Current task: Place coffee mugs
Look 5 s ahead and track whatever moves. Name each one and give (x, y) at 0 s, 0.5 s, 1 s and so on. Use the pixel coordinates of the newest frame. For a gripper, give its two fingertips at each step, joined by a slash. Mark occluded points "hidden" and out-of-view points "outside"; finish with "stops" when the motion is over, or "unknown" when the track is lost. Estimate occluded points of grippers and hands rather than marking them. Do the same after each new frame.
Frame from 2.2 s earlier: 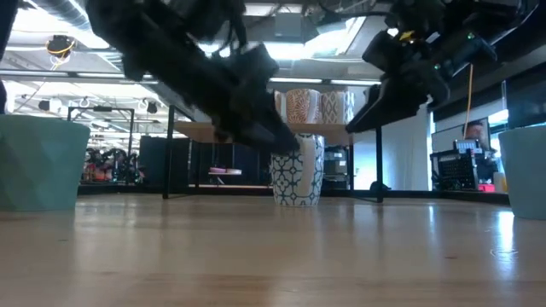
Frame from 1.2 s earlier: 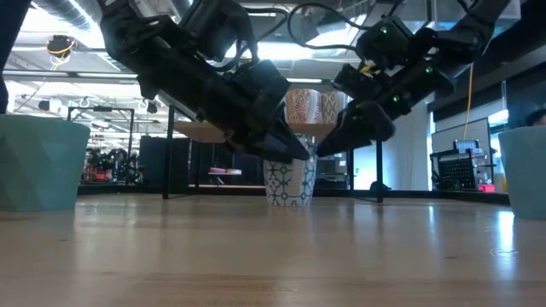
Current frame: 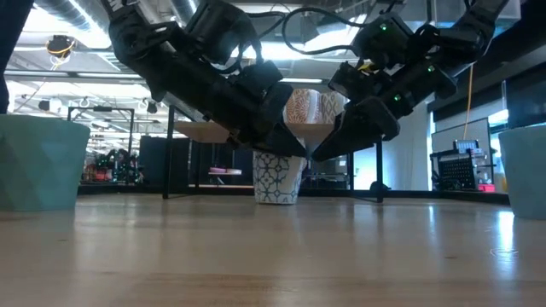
white mug with blue geometric pattern: (279, 169) (278, 145) (236, 42) (220, 55) (218, 95) (226, 101) stops
robot's left gripper: (302, 156)/(303, 156) (301, 118)/(302, 118) (247, 2)/(247, 0) (227, 24)/(227, 23) (229, 77)/(229, 77) (233, 90)/(233, 89) (232, 93)/(232, 93) (231, 98)/(231, 96) (228, 102)/(228, 100) (225, 75)/(225, 74) (227, 70)/(232, 66)
robot's right gripper: (312, 159)/(311, 158) (314, 109)/(313, 114) (324, 16)/(325, 27) (333, 20)/(335, 32) (336, 32)/(337, 41) stops

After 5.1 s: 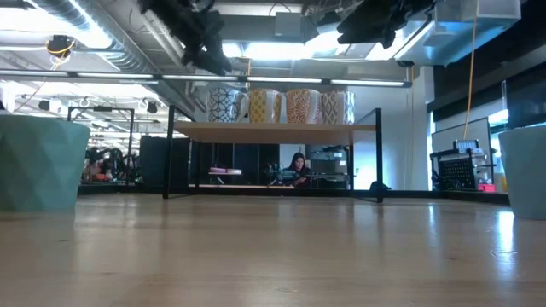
robot's left gripper: (226, 75)/(232, 71) (232, 88)/(239, 83) (229, 98)/(234, 95) (232, 97)/(232, 96) (228, 90)/(228, 90) (218, 92)/(217, 92) (220, 94)/(219, 93) (223, 95)/(220, 95) (228, 80)/(225, 80) (239, 37)/(238, 36) (232, 6)/(231, 2)
robot's right gripper: (336, 31)/(338, 42) (341, 39)/(341, 48) (341, 39)/(342, 49) (341, 39)/(342, 49) (341, 39)/(342, 49) (341, 39)/(342, 50) (341, 39)/(342, 50) (341, 38)/(342, 49) (341, 37)/(342, 48) (338, 32)/(339, 44) (340, 20)/(339, 43)

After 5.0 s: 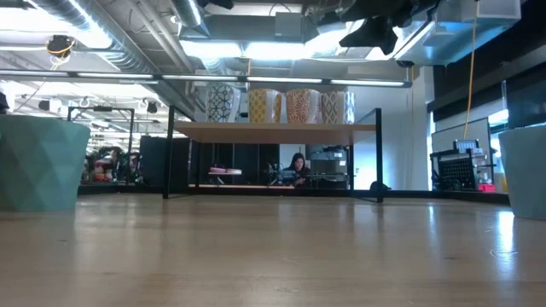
green faceted mug: (32, 162) (32, 162) (32, 162) (32, 162) (32, 162) (32, 162) (45, 161) (71, 154) (100, 148) (124, 150) (132, 155)
robot's left gripper: (232, 6)/(231, 2) outside outside outside (36, 57)/(14, 40) (30, 124)/(2, 115) (34, 155)/(23, 153) (60, 139)/(57, 138) (94, 145)/(92, 144) (128, 136)/(126, 134) (132, 144)/(128, 141)
robot's right gripper: (340, 20)/(339, 43) outside/(347, 27) outside/(355, 11) outside/(274, 16) outside/(160, 22) (122, 13)/(155, 50) (130, 28)/(162, 61) (138, 43)/(170, 79) (156, 23)/(182, 61) (215, 30)/(231, 62) (213, 19)/(230, 57)

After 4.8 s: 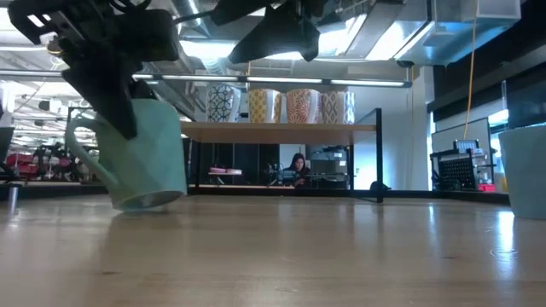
green faceted mug: (133, 154) (131, 155) (133, 164) (133, 164) (133, 164) (143, 164) (151, 165) (151, 165) (150, 164) (146, 164) (143, 164)
robot's left gripper: (134, 140)/(131, 138) (133, 145)/(126, 140) (140, 135)/(129, 126) (134, 85)/(124, 77) (112, 142)/(109, 139) (120, 145)/(116, 139) (109, 141)/(102, 133) (88, 143)/(78, 132) (90, 142)/(80, 131) (92, 142)/(82, 132) (102, 136)/(92, 126)
robot's right gripper: (213, 20)/(230, 58) (213, 20)/(230, 58) (213, 20)/(230, 58) (188, 53)/(212, 82) (176, 126)/(208, 142) (180, 142)/(210, 155) (198, 154)/(224, 163) (123, 89)/(161, 116) (100, 147)/(142, 167) (97, 130)/(136, 151) (73, 138)/(115, 155)

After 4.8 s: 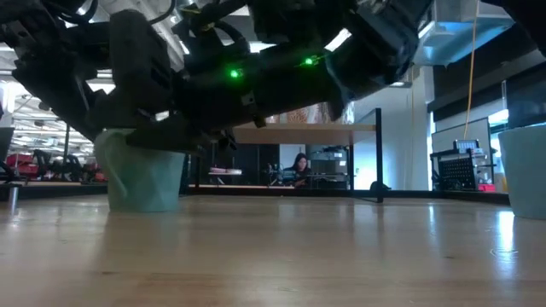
green faceted mug: (143, 164) (142, 164) (140, 164) (138, 164) (158, 141) (194, 102) (230, 63) (310, 53) (335, 78) (341, 95) (344, 98)
robot's left gripper: (98, 140)/(88, 130) (104, 125)/(93, 112) (79, 129)/(68, 115) (95, 143)/(82, 133) (100, 143)/(86, 132) (74, 97)/(57, 79) outside (160, 15)/(158, 2) (175, 24)/(176, 15) (186, 17)/(188, 8) (186, 17)/(188, 8)
robot's right gripper: (91, 121)/(130, 141) (67, 129)/(110, 147) (69, 145)/(112, 160) (70, 145)/(112, 160) (70, 146)/(95, 156) (83, 123)/(86, 124) (191, 20)/(192, 22) (304, 18)/(305, 19) (320, 57)/(320, 58) (330, 80)/(330, 81) (332, 86)/(332, 87)

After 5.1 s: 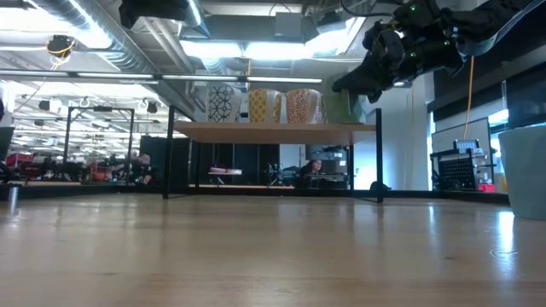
robot's left gripper: (186, 17)/(188, 8) (186, 17)/(188, 8) (187, 16)/(189, 7) (187, 16)/(189, 7) (187, 19)/(190, 7) (171, 14)/outside outside outside outside outside outside
robot's right gripper: (333, 88)/(333, 89) (337, 93)/(337, 96) (345, 89)/(346, 95) (357, 89)/(357, 94) (367, 69)/(366, 77) (370, 31)/(363, 44) outside outside outside outside outside

